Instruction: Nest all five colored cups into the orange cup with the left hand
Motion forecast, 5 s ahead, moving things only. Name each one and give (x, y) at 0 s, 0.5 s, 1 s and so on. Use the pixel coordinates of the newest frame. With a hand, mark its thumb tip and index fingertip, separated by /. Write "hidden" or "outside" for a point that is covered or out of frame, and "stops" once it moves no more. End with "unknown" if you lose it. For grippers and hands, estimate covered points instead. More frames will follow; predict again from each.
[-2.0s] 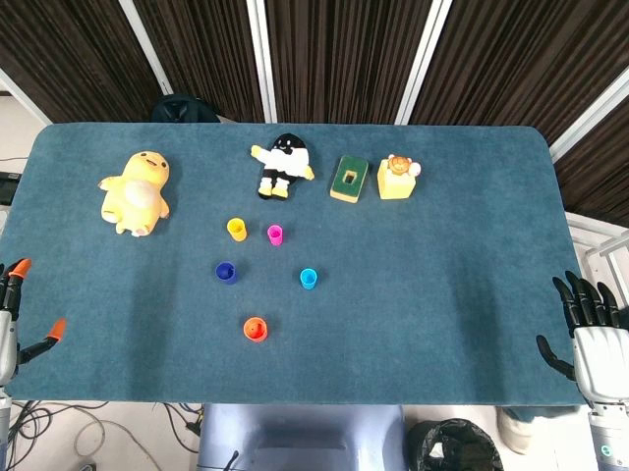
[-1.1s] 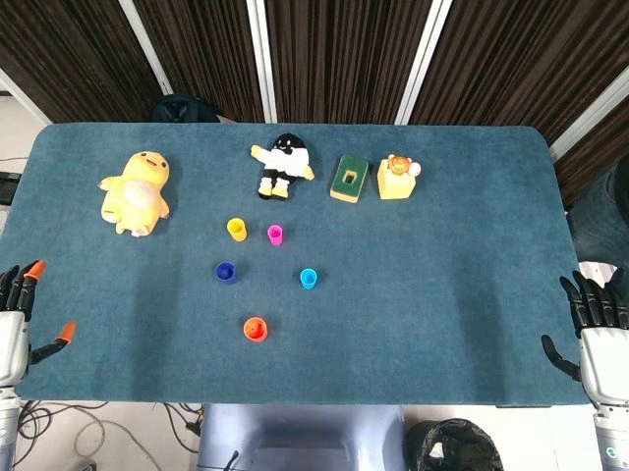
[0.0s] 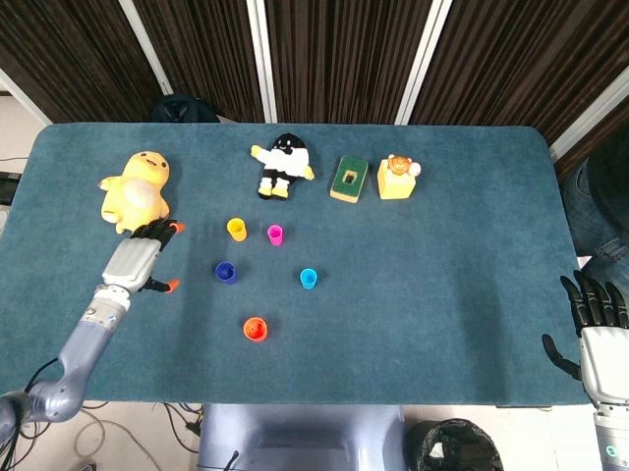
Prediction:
dark blue cup: (226, 273) (226, 273) (226, 273) (226, 273) (227, 274) (243, 289) (250, 323) (252, 326) stops
left robot hand: (177, 282)/(182, 227) (204, 292)/(213, 247) (217, 286)/(225, 251) (225, 284)/(231, 259) (229, 286)/(235, 264) (243, 302)/(252, 279) (247, 336)/(260, 314) (249, 339)/(266, 312) (244, 337)/(273, 287) (229, 292)/(247, 238) (221, 255)/(231, 200)

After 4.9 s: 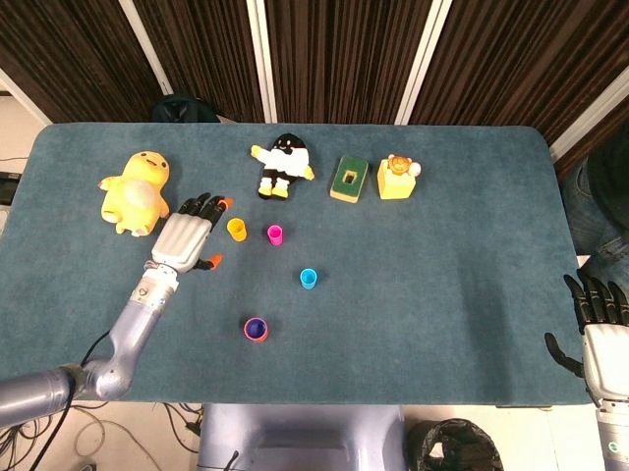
yellow cup: (237, 230) (237, 230) (237, 230) (237, 230) (236, 230) (235, 231) (234, 232) (250, 234) (269, 272) (255, 316) (250, 327)
left robot hand: (219, 257)/(231, 202) (226, 244)/(232, 193) (234, 247)/(239, 208) (242, 246)/(245, 218) (241, 243)/(243, 221) (236, 242)/(239, 218) (232, 243)/(236, 218) (246, 244)/(251, 221) (262, 281)/(274, 258) (246, 323)/(263, 301) (241, 334)/(258, 314)

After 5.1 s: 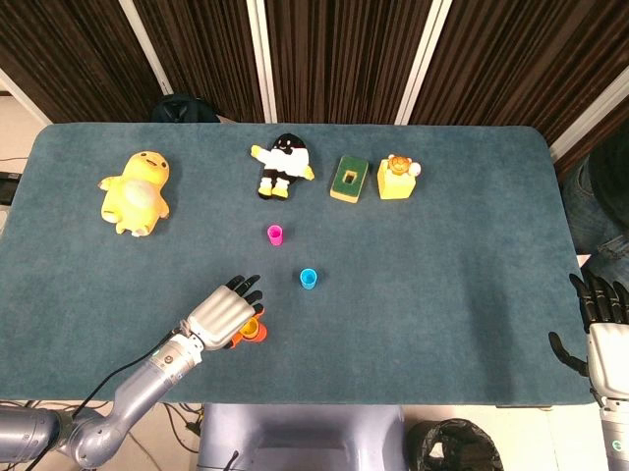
light blue cup: (309, 279) (309, 279) (309, 279) (309, 279) (309, 279) (309, 279) (308, 279) (308, 279) (290, 285) (241, 301) (230, 316)
left robot hand: (241, 335)/(258, 315) (246, 337)/(267, 311) (234, 333)/(268, 288) (265, 298)/(291, 250) (290, 287)/(313, 241) (302, 290)/(322, 255) (303, 290)/(318, 267) (304, 288)/(317, 268) (286, 293)/(298, 274) (236, 310)/(250, 289) (224, 326)/(239, 304)

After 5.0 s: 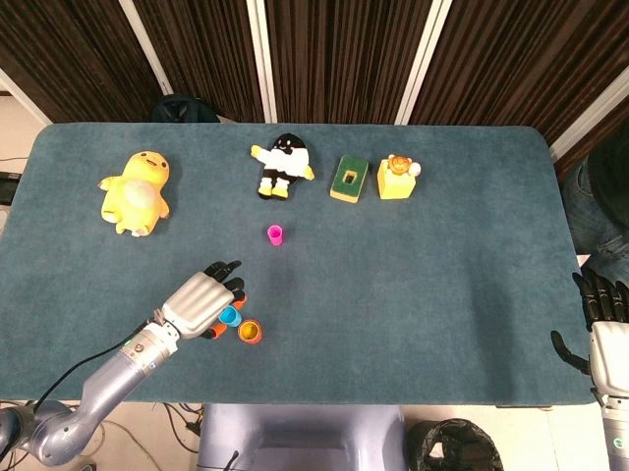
light blue cup: (230, 316) (243, 327) (249, 330) stops
left robot hand: (224, 326)/(239, 304) (237, 337)/(254, 315) (238, 336)/(268, 302) (238, 309)/(266, 264) (240, 259)/(254, 211) (257, 249)/(262, 207) (263, 248)/(269, 217) (269, 248)/(275, 223) (272, 248)/(279, 223) (277, 248)/(282, 229) (282, 250)/(287, 231)

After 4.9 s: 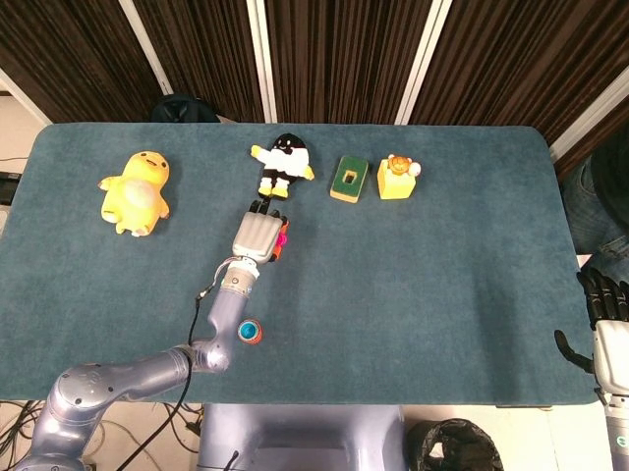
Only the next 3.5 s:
pink cup: (279, 238) (294, 253) (229, 309) (235, 324) (247, 330) stops
left robot hand: (279, 247)/(284, 229) (292, 262)/(300, 242) (224, 318)/(240, 298) (230, 333)/(246, 314) (241, 339)/(258, 321) (242, 339)/(258, 321) (212, 314)/(231, 271) (141, 311)/(139, 255)

